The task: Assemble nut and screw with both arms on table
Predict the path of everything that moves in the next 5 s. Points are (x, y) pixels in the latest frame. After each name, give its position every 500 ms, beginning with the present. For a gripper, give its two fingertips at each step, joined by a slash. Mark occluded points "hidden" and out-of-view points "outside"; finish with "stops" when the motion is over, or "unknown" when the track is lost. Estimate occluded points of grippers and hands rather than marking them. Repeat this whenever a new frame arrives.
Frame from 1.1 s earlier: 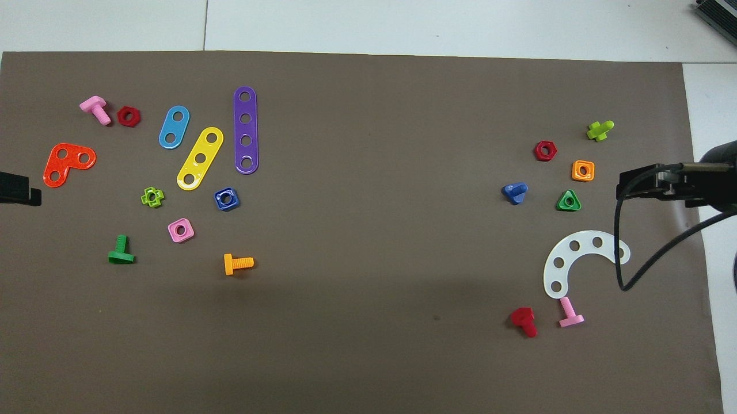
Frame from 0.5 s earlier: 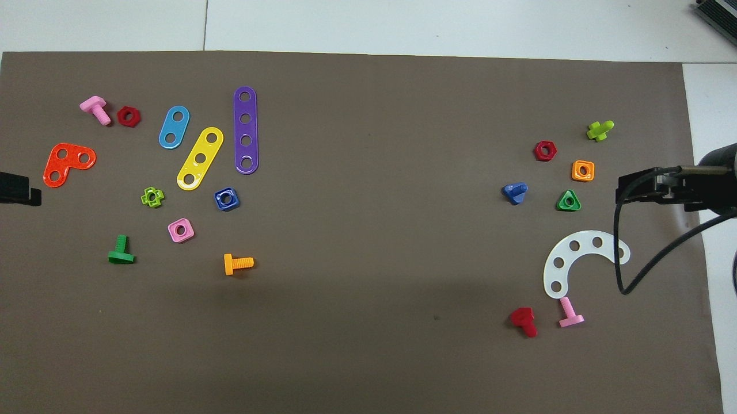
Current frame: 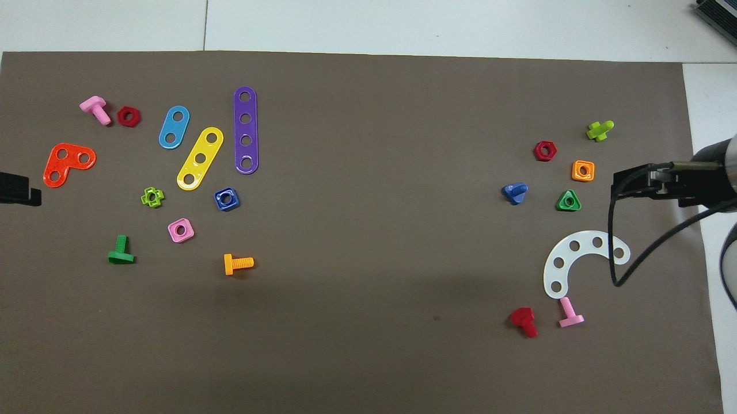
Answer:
blue screw: (515, 193) (515, 193) (515, 193) (515, 193) (515, 193) (514, 193) (512, 192) (489, 185) (439, 197) hidden hidden
robot's left gripper: (31, 197)/outside (32, 197)/outside (47, 197)/outside (93, 203)/(27, 203) (139, 213)/(79, 209) (189, 186)/(142, 184) (227, 183)/(186, 184) (239, 180)/(204, 185) (241, 189)/(208, 199) (240, 191)/(218, 198) (243, 191)/(224, 197)
robot's right gripper: (681, 199)/(617, 193) (637, 164)/(582, 158) (585, 149)/(538, 146) (557, 165)/(519, 163) (540, 179)/(508, 177) (530, 185)/(504, 184) (522, 188)/(514, 188) (501, 177)/(493, 177) (441, 191)/(433, 190) (405, 208)/(397, 206) (398, 212)/(389, 211)

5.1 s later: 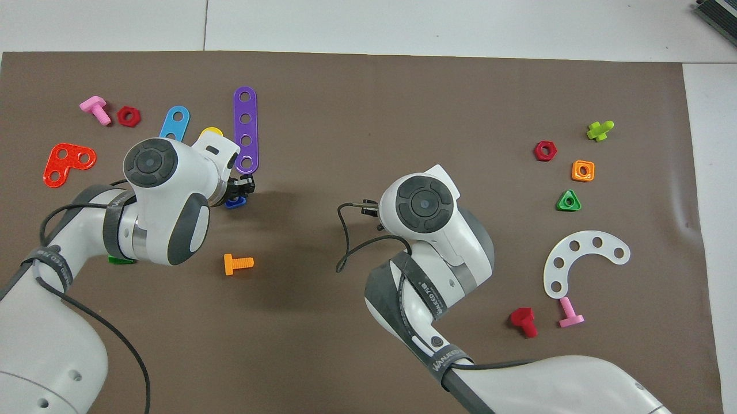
blue square nut: (235, 198) (259, 187) (323, 194) (388, 204) hidden hidden hidden hidden hidden hidden (387, 220)
robot's left gripper: (243, 190)/(225, 196) (261, 175)/(241, 180) (337, 196)/(317, 201) (384, 207)/(363, 211) (399, 207)/(378, 211) (399, 207)/(379, 210) (400, 210)/(380, 213) (397, 215)/(378, 218) (402, 212)/(373, 217) (396, 197)/(358, 204) (323, 153)/(280, 162)
robot's right gripper: (397, 214)/(388, 212) (412, 211)/(373, 203) (499, 192)/(449, 182) (616, 180)/(561, 171) (655, 178)/(597, 169) (664, 176)/(605, 167) (658, 179)/(600, 170) stops

